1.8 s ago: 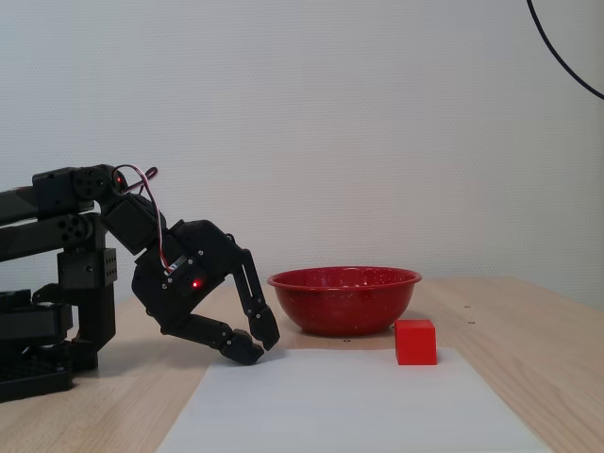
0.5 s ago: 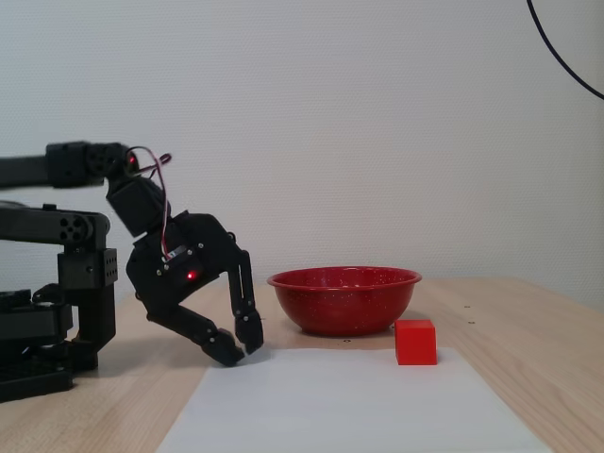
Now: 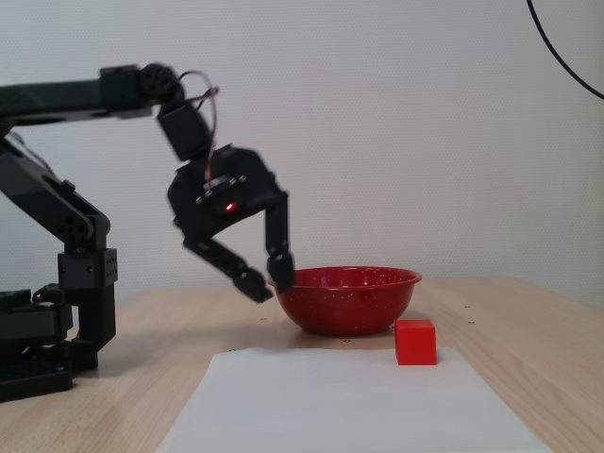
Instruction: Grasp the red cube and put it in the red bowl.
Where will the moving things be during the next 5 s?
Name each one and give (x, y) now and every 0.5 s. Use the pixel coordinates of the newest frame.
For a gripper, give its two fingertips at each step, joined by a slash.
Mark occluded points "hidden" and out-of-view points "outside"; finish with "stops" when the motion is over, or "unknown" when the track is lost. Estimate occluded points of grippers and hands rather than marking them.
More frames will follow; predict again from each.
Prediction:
red cube: (415, 342) (415, 342) (415, 342) (415, 342) (415, 342) (415, 342) (415, 342) (418, 341) (421, 340) (420, 340) (405, 299)
black robot gripper: (268, 298)/(281, 291) (298, 286)/(312, 281) (337, 284)/(354, 280) (363, 301)/(413, 287) (372, 318)/(437, 300) (377, 336)/(451, 314) (382, 354)/(466, 328) (389, 358)/(462, 336) (397, 358)/(454, 341) (398, 357)/(447, 345) (381, 313)/(431, 300)

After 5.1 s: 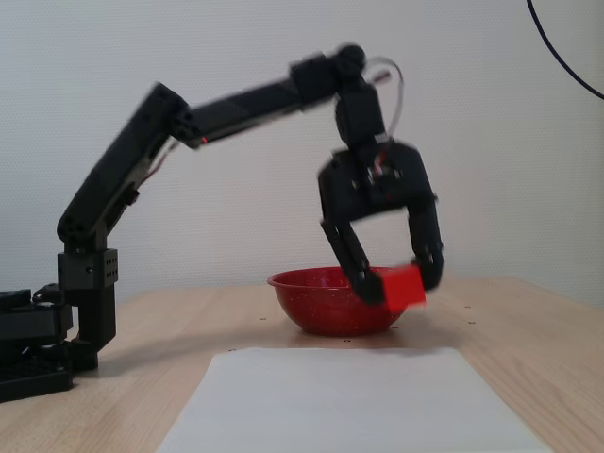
red cube: (401, 289) (365, 249) (358, 220) (347, 221) (345, 246) (360, 294) hidden hidden hidden hidden hidden
black robot gripper: (377, 302)/(428, 289) (342, 267)/(391, 251) (339, 240)/(379, 220) (329, 240)/(364, 220) (331, 264)/(362, 244) (329, 261)/(358, 244) (338, 256)/(351, 249) (334, 216)/(348, 208) (322, 221)/(333, 214) (299, 255)/(310, 247) (299, 293)/(311, 282)

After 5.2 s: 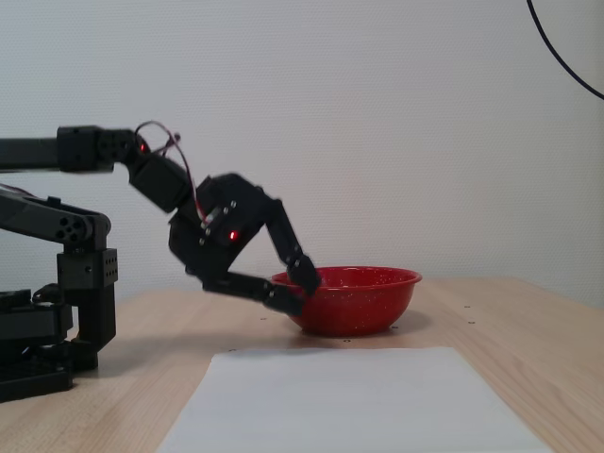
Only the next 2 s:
black robot gripper: (302, 309)/(313, 295) (308, 326)/(316, 311) (274, 352)/(284, 341) (261, 358)/(271, 347) (261, 358)/(271, 347)

